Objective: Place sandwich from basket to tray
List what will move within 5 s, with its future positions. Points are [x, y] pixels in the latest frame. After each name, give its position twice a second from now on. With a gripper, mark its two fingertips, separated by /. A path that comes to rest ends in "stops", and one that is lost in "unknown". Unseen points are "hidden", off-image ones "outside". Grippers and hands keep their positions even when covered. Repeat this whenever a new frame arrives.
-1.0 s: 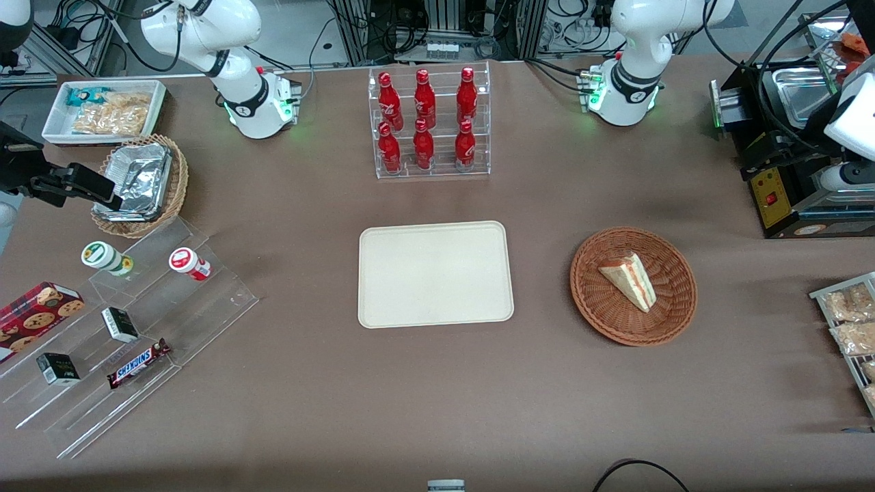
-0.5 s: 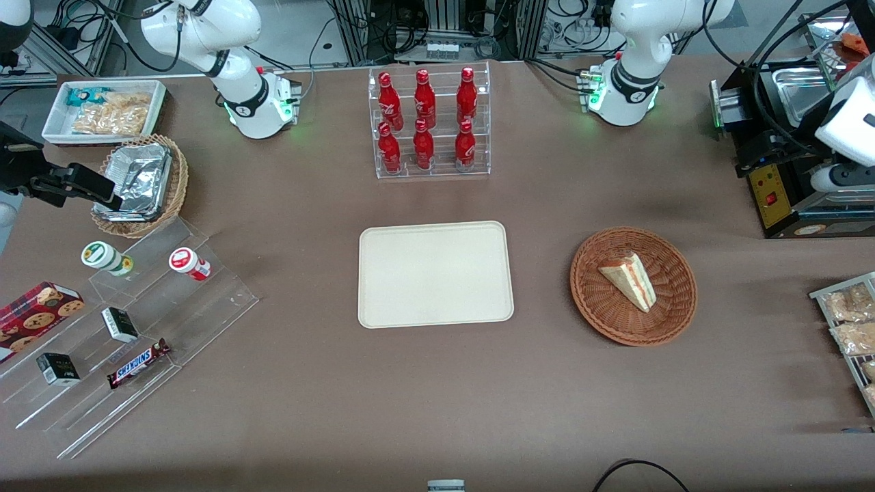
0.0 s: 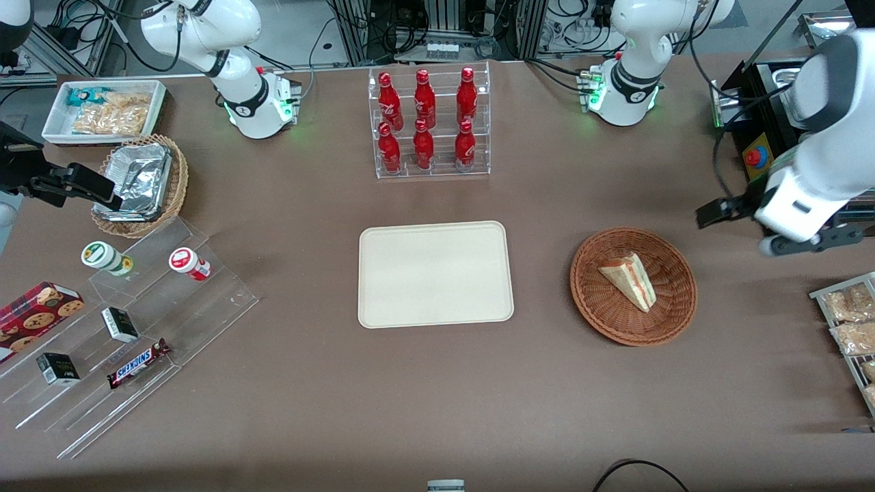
wrapped triangular sandwich: [629, 280] [629, 280] [629, 280] [629, 280] [629, 280] [633, 278] [649, 265] [574, 268] [498, 270] [445, 271] [439, 268]
gripper: [700, 224]/[748, 215] [645, 259]/[679, 237] [623, 270]/[651, 247] [613, 278]/[640, 256] [622, 281]/[640, 266] [630, 275]/[634, 272] [651, 253]/[655, 250] [538, 237]/[543, 236] [457, 242]/[462, 242] [439, 256]/[443, 256] [435, 252]/[439, 252]

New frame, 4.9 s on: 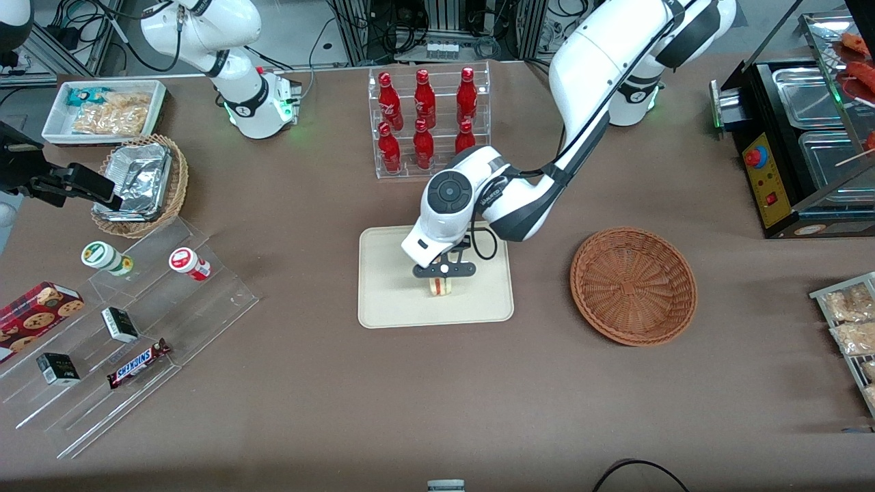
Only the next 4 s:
gripper: [436, 254]/[440, 253] [434, 255]/[439, 254] [421, 258]/[448, 258] [469, 247]/[512, 239] [583, 231]/[630, 217] [652, 202]/[702, 189] [698, 180]/[751, 168] [721, 181]/[776, 176] [723, 208]/[780, 205]

